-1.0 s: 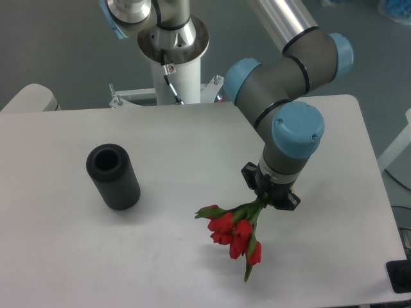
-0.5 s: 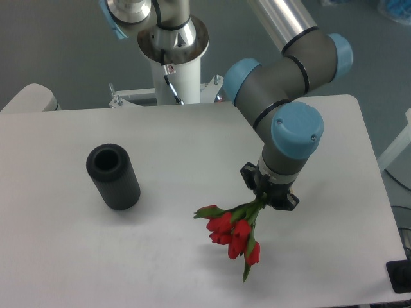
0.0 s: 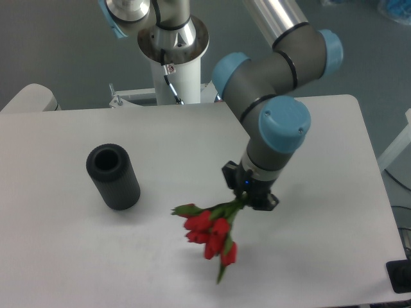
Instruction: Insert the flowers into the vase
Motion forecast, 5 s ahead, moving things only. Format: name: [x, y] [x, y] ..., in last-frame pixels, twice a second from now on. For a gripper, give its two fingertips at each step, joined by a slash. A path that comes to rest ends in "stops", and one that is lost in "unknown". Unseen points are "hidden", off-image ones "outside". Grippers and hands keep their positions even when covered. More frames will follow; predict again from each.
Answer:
red tulip bouquet: [212, 229] [153, 226] [110, 213] [100, 169] [92, 133] [81, 123] [69, 120] [68, 124] [73, 131] [79, 138] [83, 144]
gripper: [241, 202]/[241, 202] [180, 203]/[180, 203] [134, 196]/[134, 196] [113, 172]/[113, 172] [104, 147]/[104, 147] [96, 140]/[96, 140] [81, 136]/[81, 136] [82, 142]/[81, 141] [89, 151]/[88, 149] [94, 159]/[88, 147] [100, 164]/[90, 144]

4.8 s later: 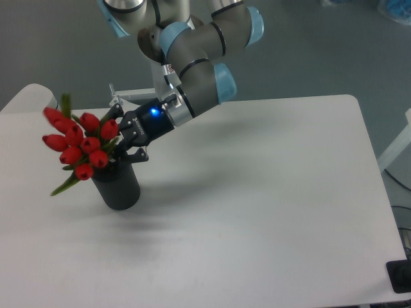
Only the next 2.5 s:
gripper: [97, 163]/[89, 146] [106, 167]/[93, 142] [126, 172]/[107, 139] [178, 175]/[152, 145] [247, 194]/[218, 168] [291, 205]/[261, 180]

